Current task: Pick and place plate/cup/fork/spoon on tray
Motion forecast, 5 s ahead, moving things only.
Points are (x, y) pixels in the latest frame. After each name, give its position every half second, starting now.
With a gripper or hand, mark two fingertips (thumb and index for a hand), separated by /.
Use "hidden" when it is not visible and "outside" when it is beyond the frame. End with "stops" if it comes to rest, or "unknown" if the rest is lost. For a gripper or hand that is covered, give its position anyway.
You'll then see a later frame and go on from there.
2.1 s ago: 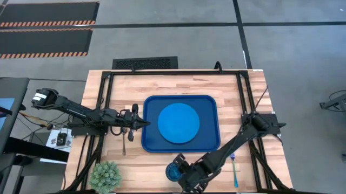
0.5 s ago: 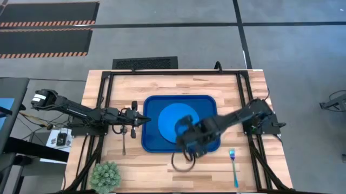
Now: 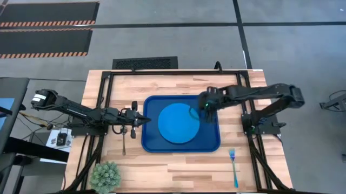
robot's right gripper: (203, 108)/(203, 108) (205, 105)/(205, 105) (204, 105)/(204, 105) (204, 105)/(204, 104) (203, 104)/(204, 102) (203, 104)/(205, 99) (202, 102)/(204, 96) (190, 122)/(190, 121) (179, 126)/(179, 126) (184, 128)/(184, 127) (185, 128)/(185, 128)

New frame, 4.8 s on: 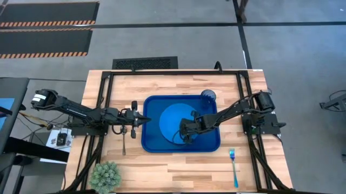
human hand: outside outside outside outside outside outside outside outside outside (289, 15)/(286, 20) (305, 41)/(302, 48)
robot's left gripper: (151, 119)/(151, 119) (151, 119)/(151, 119) (151, 119)/(151, 119) (151, 119)/(151, 119) (151, 119)/(151, 119) (151, 121)/(151, 121) (149, 125)/(149, 125) (131, 139)/(131, 139) (124, 138)/(125, 138) (120, 136)/(125, 137) (121, 136)/(123, 137)
robot's right gripper: (185, 128)/(186, 128) (185, 127)/(185, 127) (186, 127)/(186, 126) (187, 127)/(187, 126) (185, 125)/(186, 122) (183, 126)/(183, 125) (186, 112)/(186, 112) (187, 116)/(187, 116) (188, 122)/(187, 121) stops

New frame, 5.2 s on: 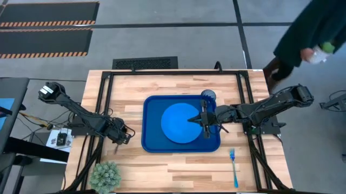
metal spoon: (119, 140) (128, 140) (141, 126) (149, 122) stops
human hand: (314, 52)/(310, 60) (341, 95)/(339, 107) (339, 144)/(337, 152) outside outside outside outside outside outside outside outside
robot's left gripper: (122, 137)/(123, 137) (130, 136)/(130, 136) (146, 122)/(146, 122) (151, 122)/(151, 122) (151, 119)/(152, 119) (150, 118)/(151, 118) (150, 116)/(151, 116) (157, 115)/(157, 115) (156, 117)/(156, 117) (154, 113)/(154, 113) (156, 113)/(156, 113)

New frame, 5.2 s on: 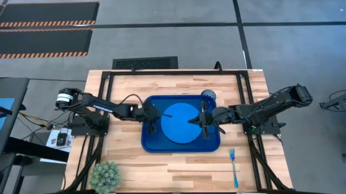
iridescent blue fork: (234, 168) (234, 168) (234, 168) (234, 168) (234, 168) (234, 168) (231, 168) (227, 170) (197, 164) (172, 163) (170, 162)
robot's left gripper: (160, 118)/(160, 118) (159, 124)/(159, 124) (162, 124)/(162, 124) (164, 120)/(164, 120) (161, 124)/(161, 124) (160, 127)/(160, 127) (159, 130)/(159, 130) stops
robot's right gripper: (188, 122)/(188, 122) (190, 125)/(190, 124) (190, 125)/(190, 124) (196, 129)/(196, 129) (216, 152)/(216, 152) (233, 164)/(236, 161) (233, 165)/(235, 163) (223, 166)/(224, 165) (187, 163)/(187, 162) (168, 165)/(168, 164) (165, 165)/(166, 160)

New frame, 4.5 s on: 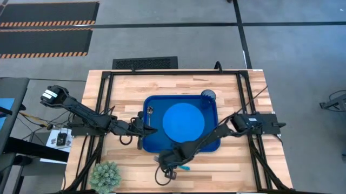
iridescent blue fork: (172, 163) (170, 162) (170, 162) (170, 162) (170, 162) (170, 162) (168, 162) (164, 158) (159, 153) (154, 146) (151, 134)
robot's left gripper: (158, 131)/(158, 131) (157, 131)/(157, 131) (156, 141)/(156, 141) (165, 158)/(165, 158) (170, 162)/(168, 165) (170, 159)/(168, 162) (166, 162)/(166, 162) (159, 163)/(159, 164) (153, 150)/(153, 150) (152, 138)/(152, 138) (145, 130)/(145, 130)
robot's right gripper: (168, 165)/(168, 164) (165, 165)/(166, 160) (180, 162)/(180, 161) (192, 149)/(192, 149) (195, 150)/(195, 150) stops

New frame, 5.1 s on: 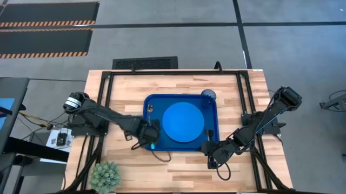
iridescent blue fork: (150, 131) (155, 121) (155, 120) stops
robot's left gripper: (146, 130)/(146, 130) (153, 119)/(153, 119) (153, 119)/(153, 119) (156, 116)/(156, 116) (156, 116)/(156, 116) (156, 116)/(155, 116) (156, 116)/(155, 116) (159, 121)/(159, 121) (155, 122)/(155, 122) (143, 133)/(143, 133) (138, 137)/(138, 137)
robot's right gripper: (196, 150)/(196, 150) (196, 150)/(196, 150) (195, 151)/(195, 150) (195, 151)/(195, 150) (195, 151)/(195, 150) (195, 151)/(195, 151) (195, 151)/(195, 151) (194, 149)/(194, 149) (195, 142)/(195, 142) (205, 138)/(205, 138) (206, 139)/(206, 139)

